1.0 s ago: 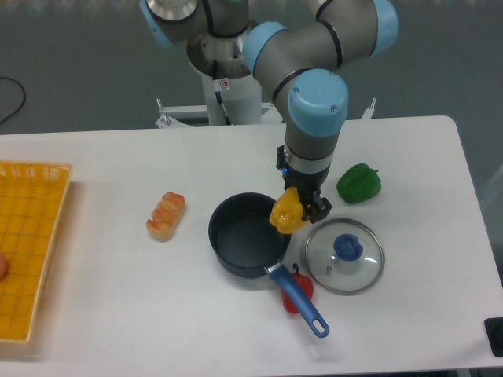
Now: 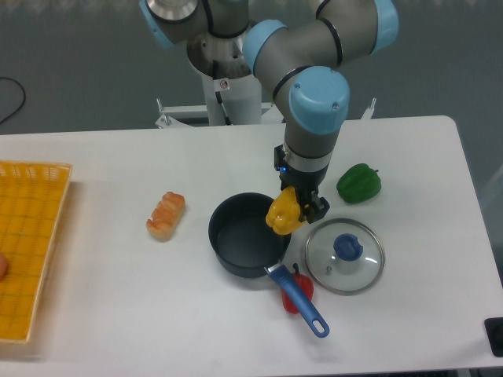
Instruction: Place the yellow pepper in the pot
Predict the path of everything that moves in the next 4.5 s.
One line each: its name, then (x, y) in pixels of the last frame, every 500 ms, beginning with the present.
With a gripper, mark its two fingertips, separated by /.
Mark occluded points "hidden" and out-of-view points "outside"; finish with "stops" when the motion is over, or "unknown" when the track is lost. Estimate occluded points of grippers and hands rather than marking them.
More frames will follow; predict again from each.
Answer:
yellow bell pepper: (286, 211) (273, 214) (251, 215) (245, 218) (241, 228) (242, 233) (245, 234) (247, 236) (250, 243) (252, 247)
gripper: (303, 216)/(288, 192) (292, 218)/(276, 195) (266, 218)/(252, 195) (257, 219)/(244, 196) (253, 231)/(241, 208) (253, 236)/(241, 213) (255, 238)/(243, 215) (258, 240)/(245, 216) (259, 242)/(245, 214) (261, 248)/(243, 213)

